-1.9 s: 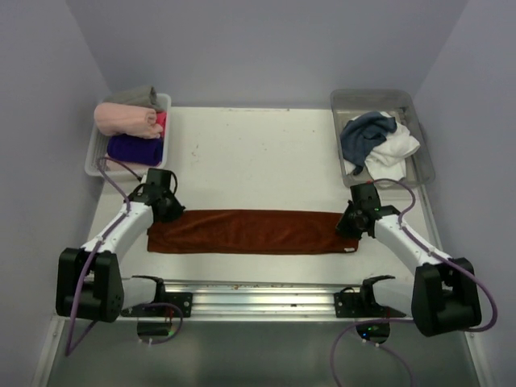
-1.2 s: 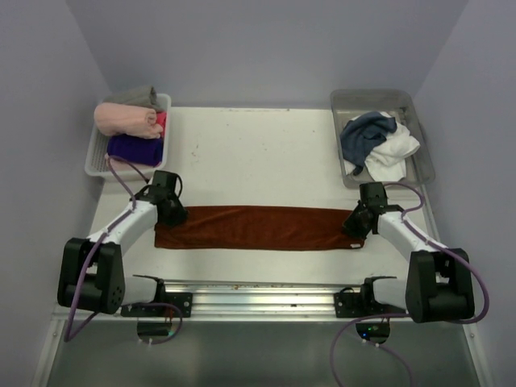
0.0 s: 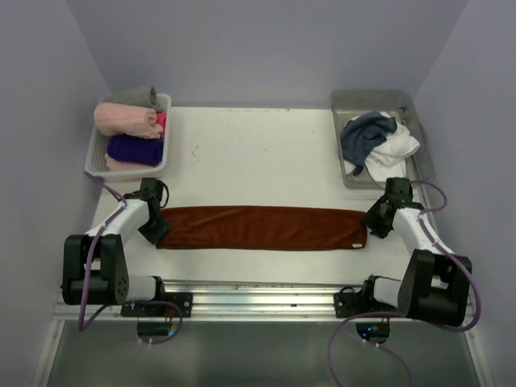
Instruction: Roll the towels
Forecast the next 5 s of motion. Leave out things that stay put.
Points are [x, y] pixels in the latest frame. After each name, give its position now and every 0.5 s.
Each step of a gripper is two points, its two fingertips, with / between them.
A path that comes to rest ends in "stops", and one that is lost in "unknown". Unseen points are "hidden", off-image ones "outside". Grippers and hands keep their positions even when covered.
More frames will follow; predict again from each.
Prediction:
rust brown towel: [260, 228] [260, 228] [264, 226] [270, 221] [266, 217] [256, 216] [278, 215] [294, 215] [291, 215] stops
robot's left gripper: [157, 243]/[160, 240] [157, 242]/[160, 240] [159, 243]/[162, 240] [179, 230]/[181, 229] [187, 230]/[189, 228] [183, 238]/[185, 236] [202, 231]/[205, 230] [210, 231]/[212, 230] [207, 234]/[212, 233] [215, 228]/[221, 227] [210, 240]/[216, 239]
robot's right gripper: [363, 225]/[370, 231] [360, 229]/[362, 230] [364, 219]/[364, 219] [365, 195]/[365, 195] [308, 179]/[308, 179] [283, 178]/[283, 178] [357, 168]/[357, 168] [377, 174]/[377, 174] [372, 174]/[372, 174] [369, 174]/[369, 174] [368, 175]/[368, 175]

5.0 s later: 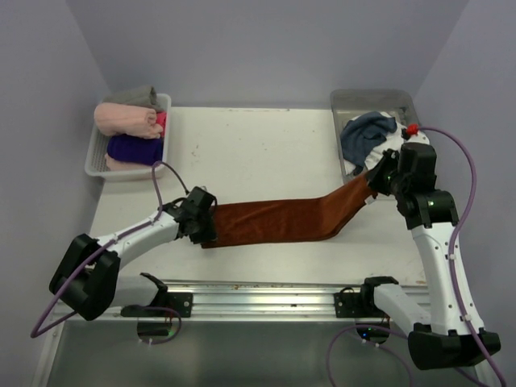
rust brown towel: [289, 216] [273, 216] [259, 221] [254, 223] stops
robot's left gripper: [209, 240]/[215, 238] [194, 228]/[199, 225] [199, 233]/[203, 231] [200, 232]/[204, 230] [200, 232]/[204, 230] [201, 232]/[205, 230] [201, 232]/[205, 230] [195, 234]/[200, 232] [191, 220]/[197, 217] [201, 200]/[208, 197] [189, 201]/[197, 197]
robot's right gripper: [368, 175]/[368, 175] [320, 175]/[320, 175] [255, 192]/[255, 192] [228, 202]/[228, 202] [218, 208]/[218, 208] [213, 210]/[213, 210] [208, 210]/[208, 210] [199, 213]/[211, 209] [238, 194]/[239, 194] [233, 220]/[234, 220] [220, 228]/[220, 228]

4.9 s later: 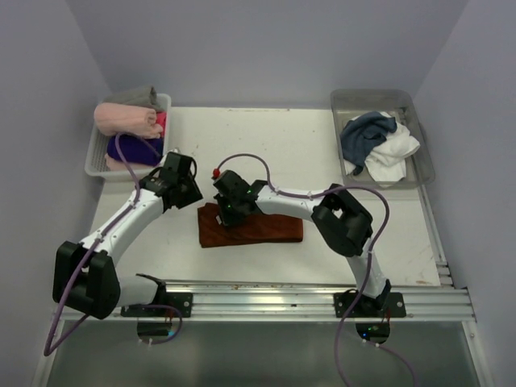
robot's left gripper: [192, 201]/[199, 197] [186, 206]/[193, 202] [198, 210]/[203, 207] [198, 208]/[204, 205] [203, 204]/[208, 201] [204, 215]/[208, 212] [197, 218]/[202, 215] [197, 216]/[202, 214] [208, 222]/[213, 221] [208, 227]/[213, 226] [224, 188]/[229, 187]
robot's right gripper: [223, 225]/[223, 225] [214, 236]/[214, 236] [238, 208]/[238, 208] [215, 233]/[217, 232] [208, 233]/[220, 227] [209, 232]/[221, 227] [215, 230]/[234, 221] [241, 210]/[250, 207] [277, 199]/[278, 199] [284, 198]/[285, 198] [298, 224]/[298, 224]

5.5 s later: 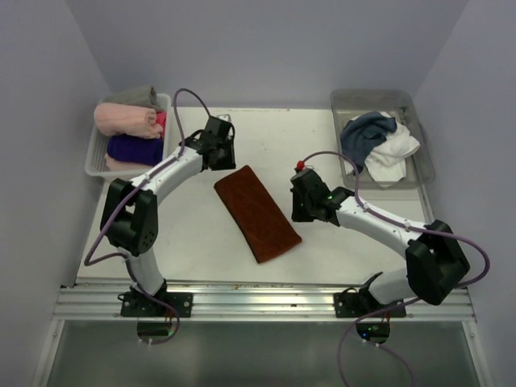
rust brown towel: [257, 214] [258, 212] [261, 203] [261, 199] [261, 197] [261, 197] [261, 198] [261, 193] [261, 189] stops
robot's left gripper: [227, 167]/[234, 167] [226, 190]/[232, 190] [242, 170]/[247, 170] [233, 158]/[244, 157] [252, 218]/[253, 218] [246, 229]/[247, 229] [251, 227]/[252, 227] [252, 231]/[253, 231] [242, 218]/[244, 218] [233, 229]/[243, 229] [236, 229]/[243, 229]
robot's right gripper: [293, 217]/[294, 217] [288, 232]/[288, 232] [286, 240]/[286, 240] [270, 217]/[270, 217] [284, 220]/[284, 220] [273, 203]/[273, 203] [267, 178]/[267, 178] [265, 168]/[265, 168] [271, 173]/[271, 173] [279, 212]/[287, 212] [278, 219]/[286, 219]

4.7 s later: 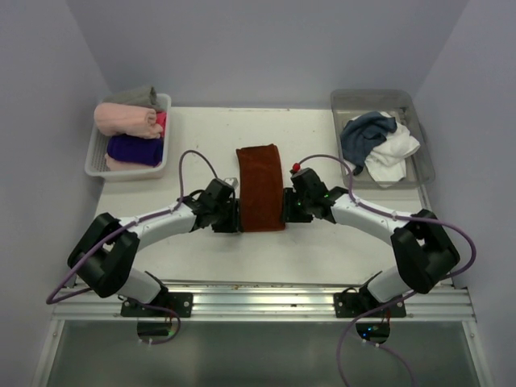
robot's left gripper: [233, 230]/[242, 230] [238, 230]/[242, 230] [241, 230]/[241, 230] [240, 230]/[240, 230] [238, 227]/[238, 227] [236, 214]/[236, 214] [235, 206]/[235, 206] [233, 199]/[241, 197] [234, 188]/[240, 187] [248, 198]/[249, 198] [252, 197]/[252, 197]
robot's right gripper: [280, 220]/[290, 220] [279, 223]/[286, 223] [281, 228]/[284, 228] [282, 229]/[282, 229] [285, 228]/[285, 228] [283, 216]/[283, 216] [281, 206]/[281, 206] [283, 200]/[283, 200] [280, 194]/[293, 195] [279, 195]/[281, 195] [275, 195]/[277, 195]

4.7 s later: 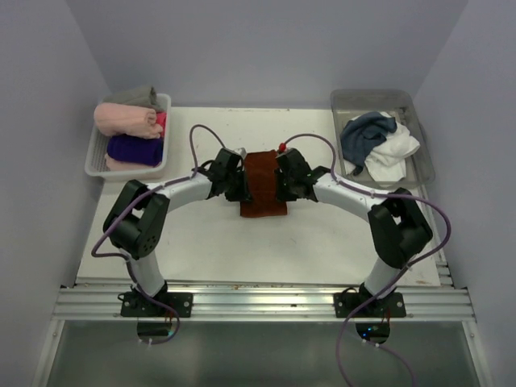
rust brown towel: [262, 184] [263, 184] [266, 192] [272, 209] stops
robot's left gripper: [251, 199]/[251, 199] [251, 197]/[252, 197] [247, 205]/[247, 205] [247, 199]/[249, 199] [225, 189]/[228, 189] [217, 213]/[229, 210] [228, 219]/[247, 212] [238, 224]/[253, 220] [244, 223]/[245, 222] stops
robot's right gripper: [277, 198]/[279, 198] [279, 197]/[280, 197] [276, 215]/[276, 215] [267, 227]/[271, 226] [252, 243]/[264, 232] [260, 243]/[264, 239] [261, 241]/[261, 241] [262, 240]/[262, 240] [258, 244]/[265, 238] [247, 242]/[258, 229] [251, 235]/[251, 235]

